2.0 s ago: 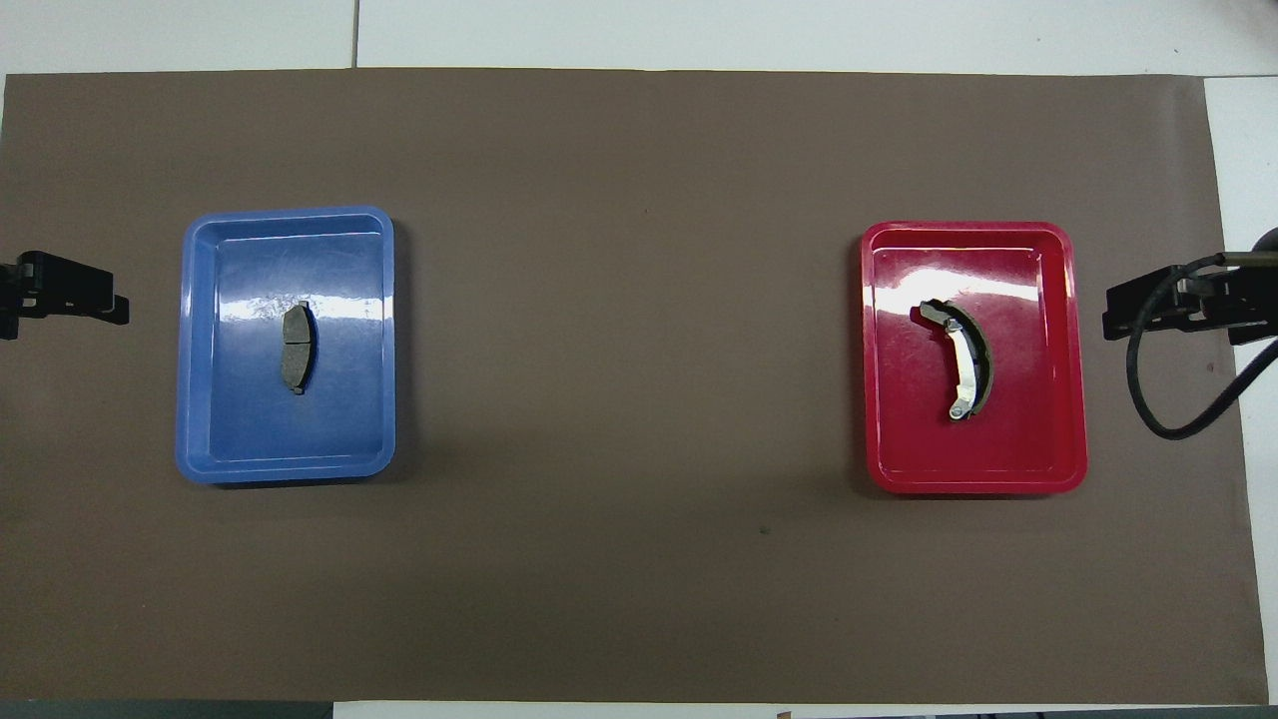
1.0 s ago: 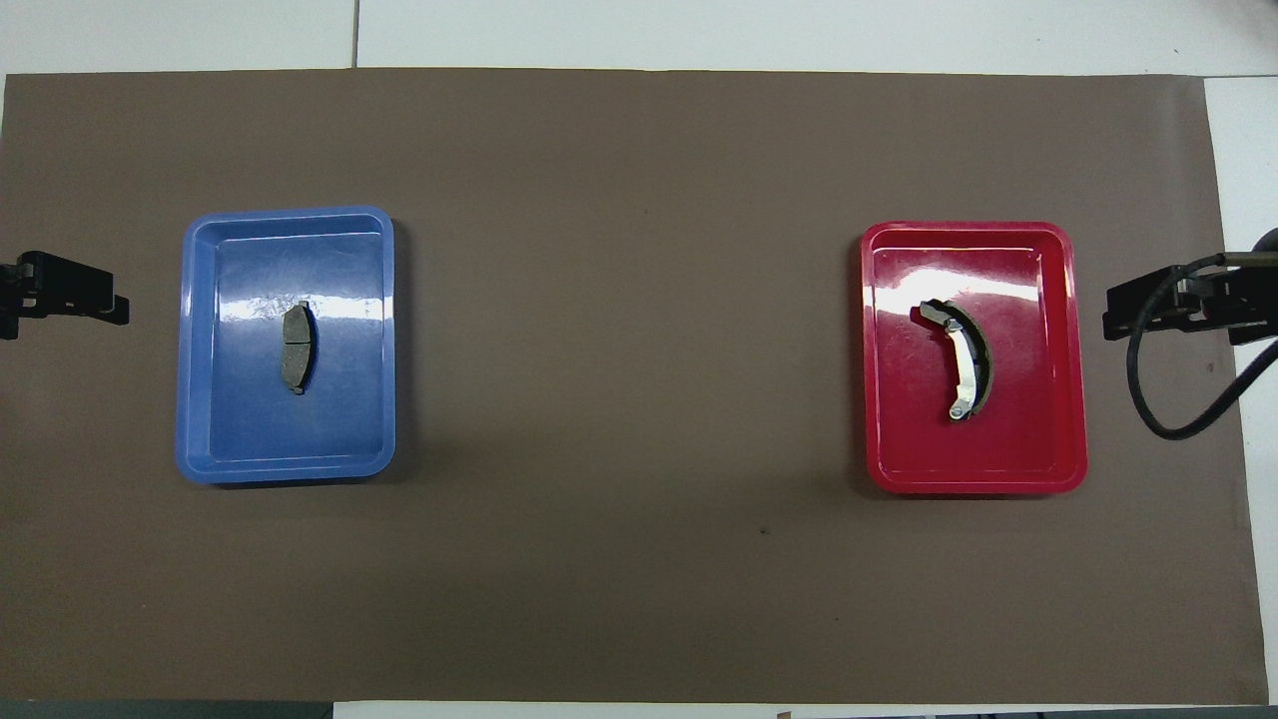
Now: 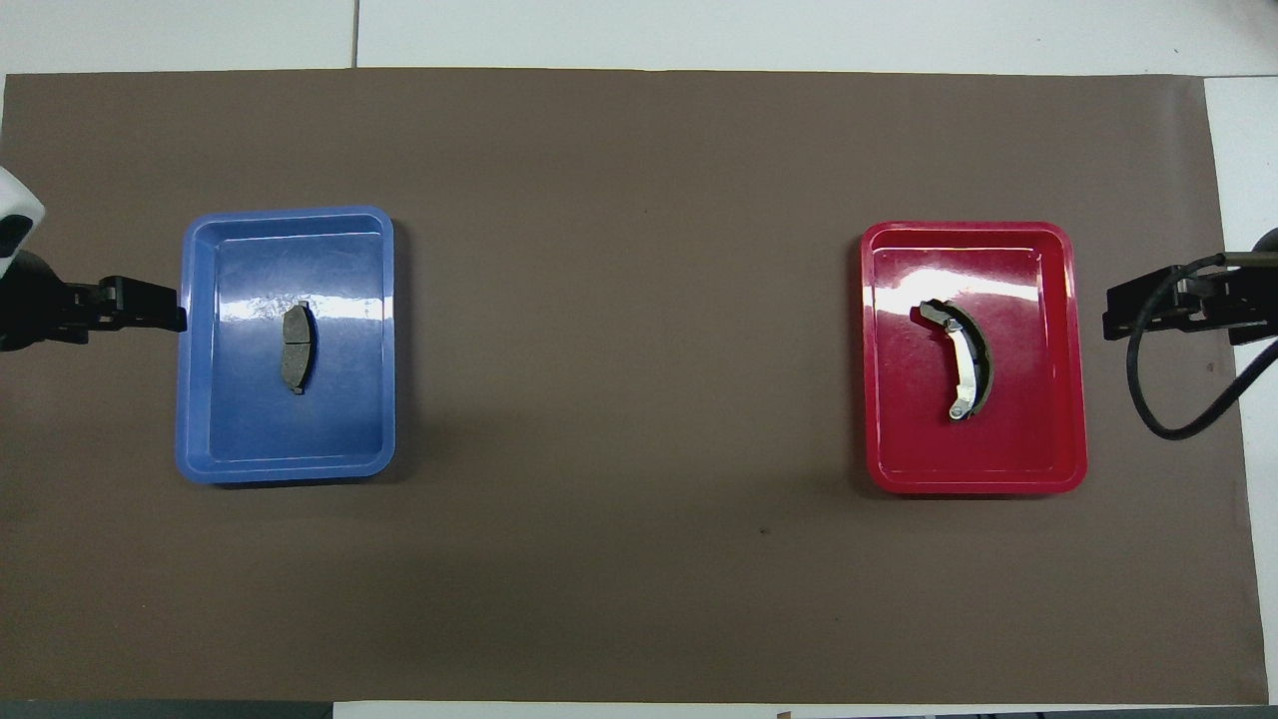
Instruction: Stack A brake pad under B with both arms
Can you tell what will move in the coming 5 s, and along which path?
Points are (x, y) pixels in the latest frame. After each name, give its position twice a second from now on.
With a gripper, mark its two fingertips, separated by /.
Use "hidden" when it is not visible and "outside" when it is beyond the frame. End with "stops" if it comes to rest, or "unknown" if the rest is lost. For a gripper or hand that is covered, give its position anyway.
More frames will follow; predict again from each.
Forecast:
small grey brake pad: (298, 347) (298, 347) (298, 347) (292, 342) (386, 331) (557, 357) (583, 361) (597, 362) (610, 363) (611, 364) hidden
long curved brake shoe: (961, 359) (961, 359) (961, 359) (961, 359) (961, 359) (961, 359) (919, 349) (874, 338) (829, 327) (690, 337) (631, 348)
robot's left gripper: (168, 316)/(75, 329) (291, 339)/(217, 345) (320, 351)/(258, 350) (303, 347)/(277, 346) (379, 322)/(349, 321) (564, 350)/(536, 349) (630, 364)/(588, 361) (544, 340)/(466, 338) (335, 289)/(249, 302) (114, 294)/(5, 301) (102, 311)/outside
robot's right gripper: (1235, 329)/(1116, 325) (1238, 329)/(1118, 324) (1188, 326)/(1078, 322) (1073, 331)/(990, 332) (1019, 355)/(947, 358) (1003, 361)/(938, 366) (988, 362)/(950, 365) (987, 345)/(955, 345) (875, 327)/(840, 331) (704, 342)/(669, 345) (647, 351)/(615, 351)

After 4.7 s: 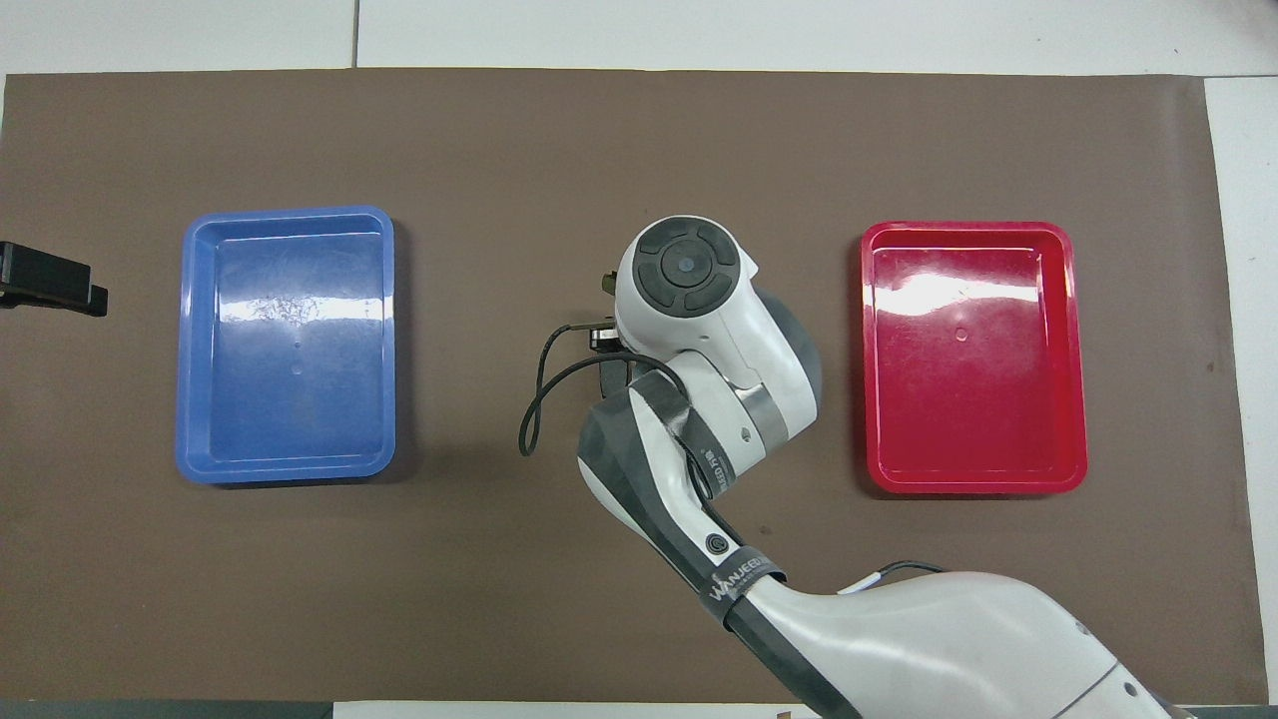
long curved brake shoe: (641, 340) (627, 352) (625, 359) hidden hidden (617, 372) stops
robot's left gripper: (84, 299)/outside (106, 316)/outside stops
robot's right gripper: (669, 345)/(635, 346) (651, 355)/(619, 355) (650, 363)/(618, 363) (643, 373)/(612, 374) (649, 375)/(618, 377) (650, 376)/(616, 378) (669, 367)/(598, 369) (850, 273)/(768, 268) (1047, 297)/(951, 288) (1171, 353)/(1068, 342) (1262, 350)/(1146, 339)

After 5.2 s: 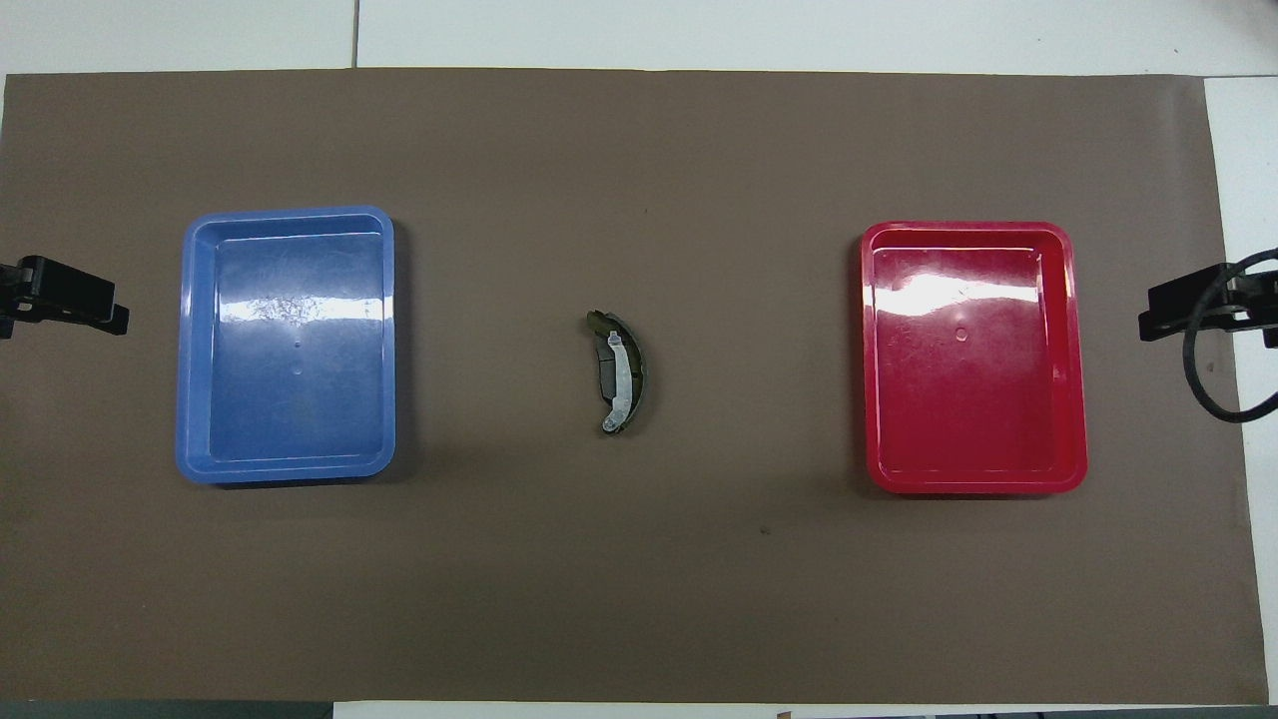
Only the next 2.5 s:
robot's right gripper: (1271, 333)/(1153, 326) (1247, 324)/(1129, 322) (1220, 325)/(1102, 323) stops

